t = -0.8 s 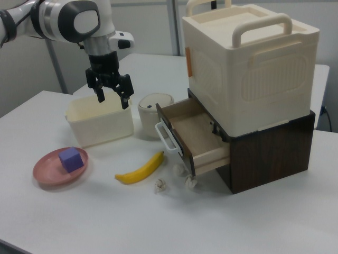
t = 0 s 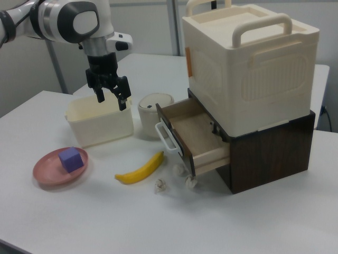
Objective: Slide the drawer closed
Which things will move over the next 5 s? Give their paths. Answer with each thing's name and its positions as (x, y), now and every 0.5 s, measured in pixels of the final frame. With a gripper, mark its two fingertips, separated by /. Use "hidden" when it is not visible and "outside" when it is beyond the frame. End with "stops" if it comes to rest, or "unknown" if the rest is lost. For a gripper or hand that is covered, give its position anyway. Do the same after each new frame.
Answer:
wooden drawer with white handle: (196, 135) (196, 135) (196, 135) (207, 132) (221, 128) (232, 125) stops
gripper: (123, 109)/(103, 102) (124, 114)/(117, 101) (134, 119)/(134, 119) (159, 143)/(159, 143) (185, 135)/(185, 135) (198, 135)/(198, 134) (161, 136)/(161, 136) (135, 124)/(125, 123) (142, 124)/(120, 120) (145, 118)/(123, 114) (140, 112)/(119, 106)

